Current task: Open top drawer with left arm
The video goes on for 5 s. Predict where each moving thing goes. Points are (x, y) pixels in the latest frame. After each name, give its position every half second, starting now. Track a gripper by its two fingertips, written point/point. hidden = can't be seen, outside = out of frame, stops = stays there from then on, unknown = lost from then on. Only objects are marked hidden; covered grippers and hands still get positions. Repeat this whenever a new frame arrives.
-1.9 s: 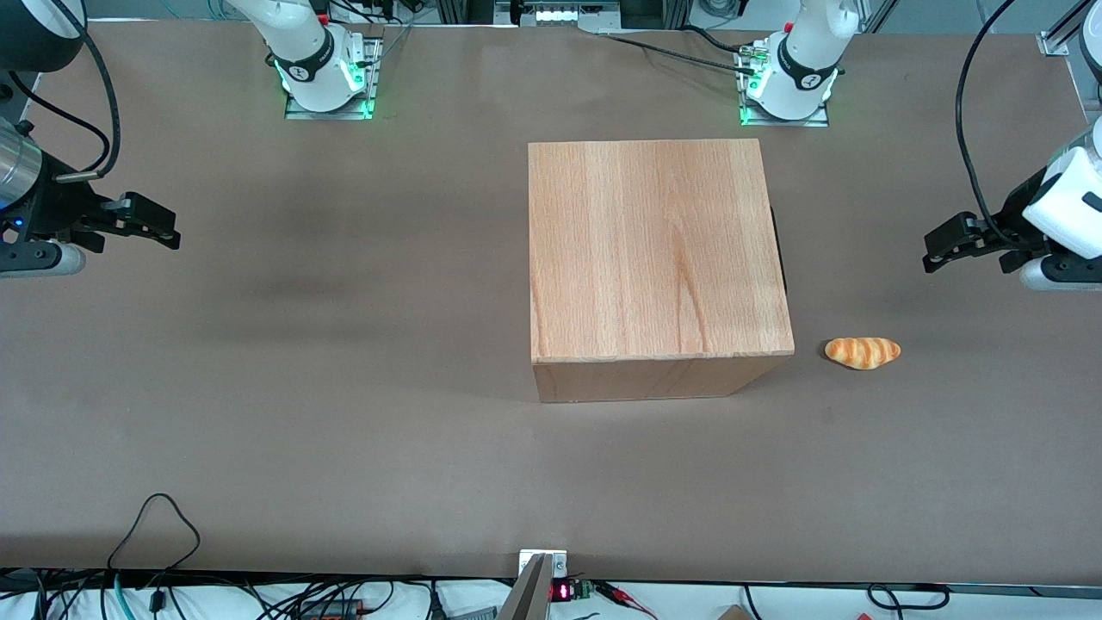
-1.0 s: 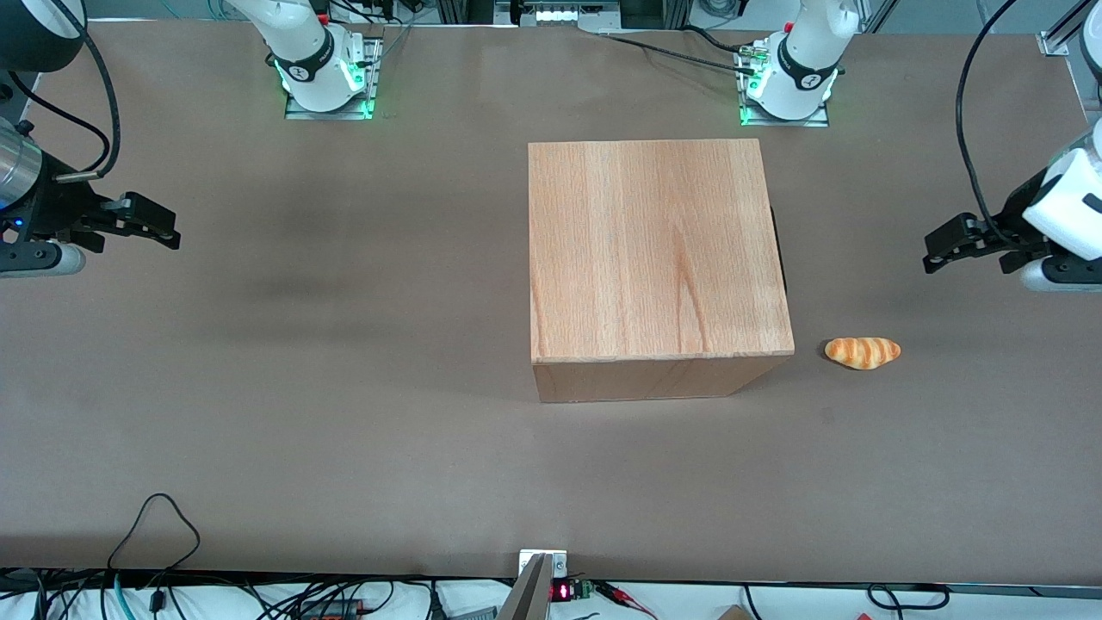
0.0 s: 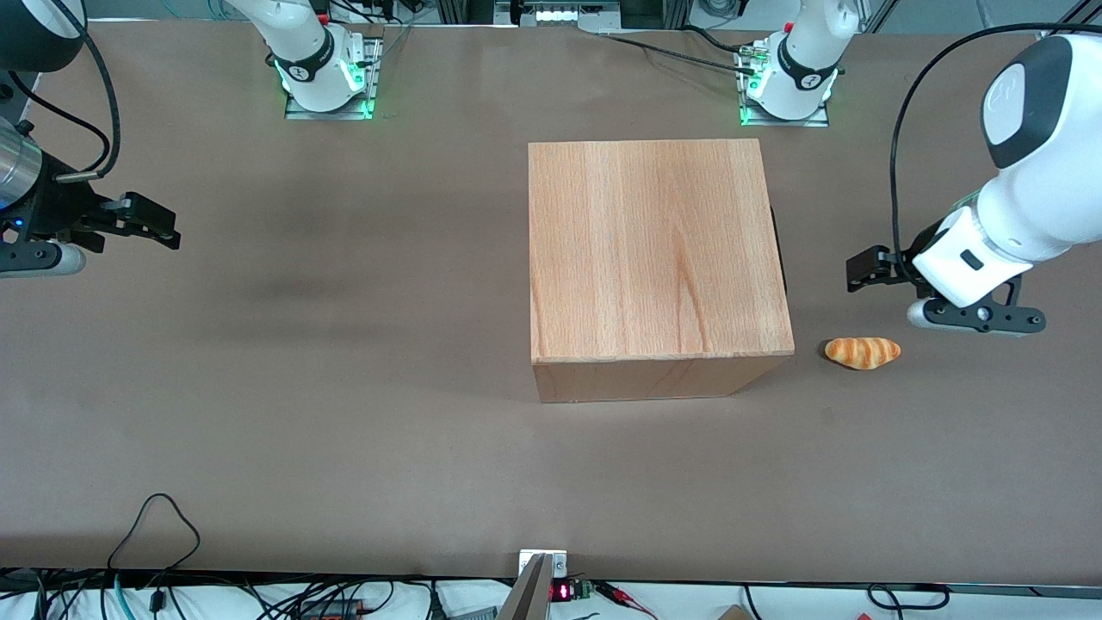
gripper: (852, 286)/(915, 292) (835, 293)/(895, 299) (817, 290)/(875, 296) (803, 294)/(859, 299) (790, 296)/(843, 301) (786, 299)/(838, 302) (786, 286)/(837, 290) (786, 282)/(838, 286) (783, 279)/(834, 282) (782, 275)/(833, 279) (779, 271)/(826, 273)

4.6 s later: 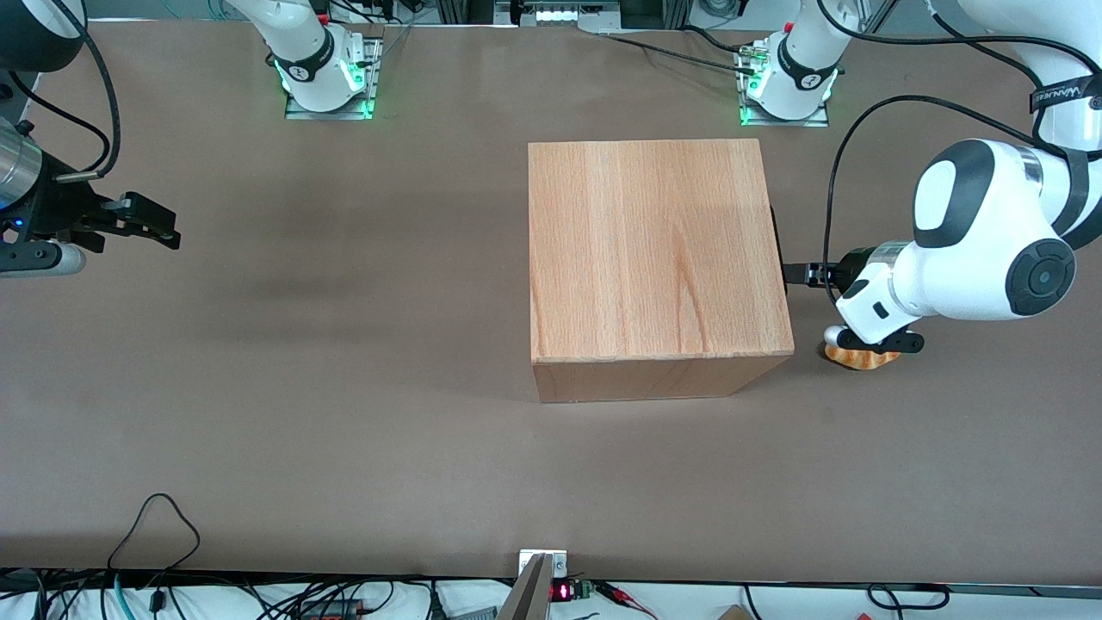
wooden top drawer with black handle: (692, 258) (692, 258) (692, 258) (692, 258) (692, 258) (692, 258) (703, 258) (716, 258) (737, 258) (760, 258) (783, 258)
gripper: (782, 275)/(832, 278) (779, 271)/(826, 273) (777, 268)/(824, 270) (775, 269)/(821, 271) (771, 276)/(817, 277) (771, 277)/(817, 278) (782, 280)/(827, 280) (796, 283)/(840, 282) (815, 284)/(859, 282) (839, 284)/(882, 280) (860, 285)/(902, 279)

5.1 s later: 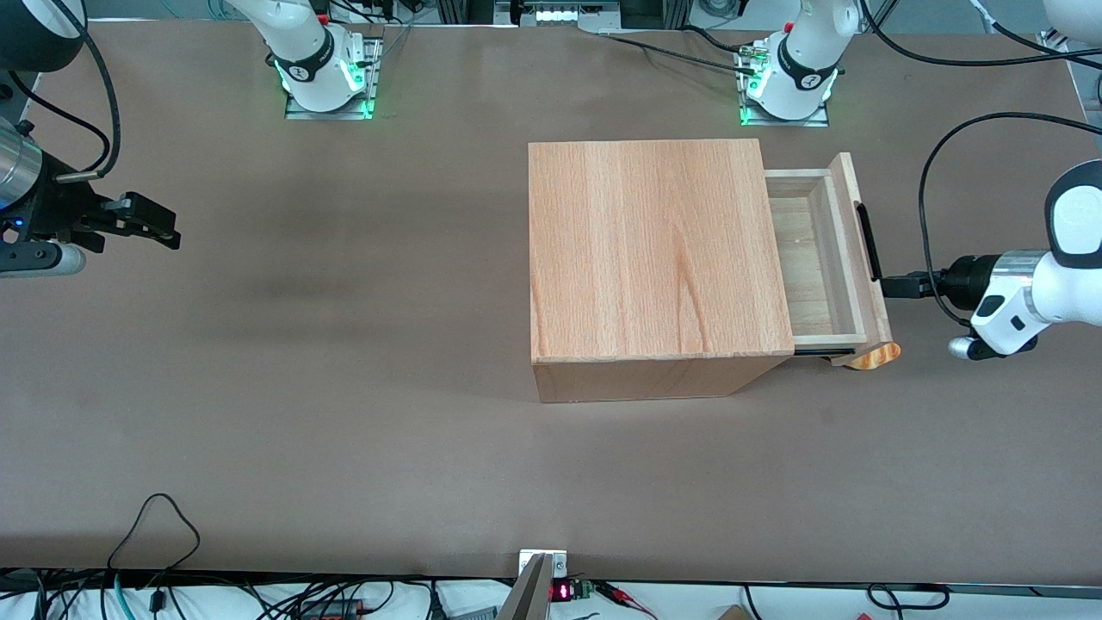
wooden top drawer with black handle: (790, 258) (802, 258) (813, 258) (824, 258) (833, 258) (840, 258) stops
gripper: (869, 285)/(910, 279) (881, 284)/(923, 278) (890, 284)/(932, 277) (900, 284)/(941, 275) (907, 284)/(947, 275) (914, 284)/(952, 275) (917, 284)/(955, 275) (917, 284)/(956, 276) (923, 281)/(963, 273) (940, 272)/(981, 265) (971, 254)/(1019, 249)

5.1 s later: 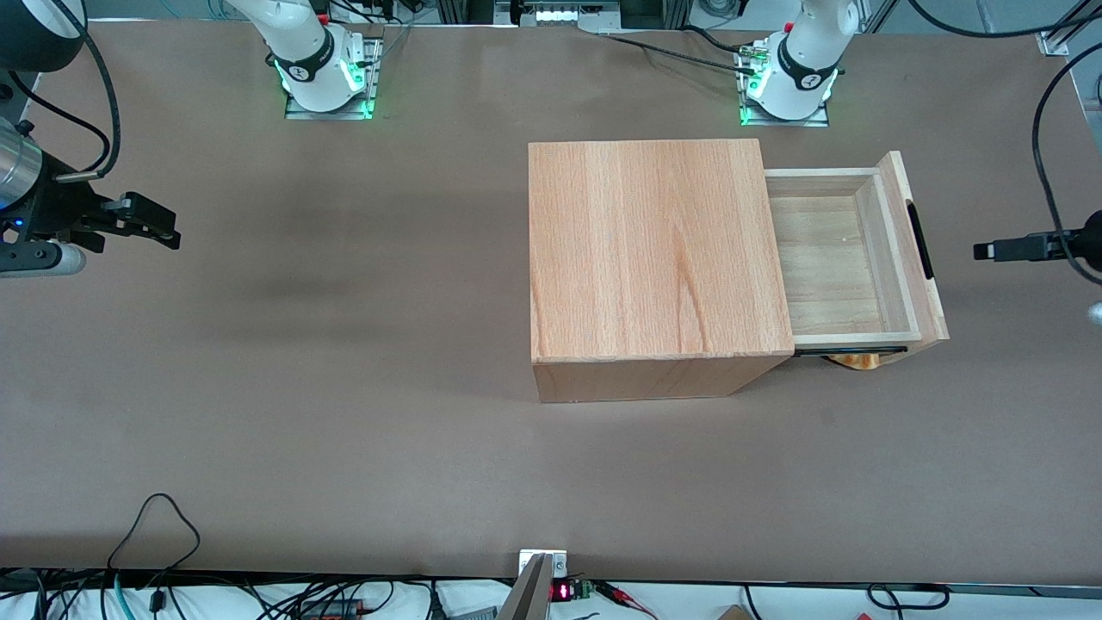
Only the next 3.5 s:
gripper: (976, 252)/(1025, 247) (965, 247)/(1029, 250) (920, 247)/(992, 255) (940, 244)/(1013, 250) (958, 245)/(1030, 248) (945, 221)/(1017, 224) stops

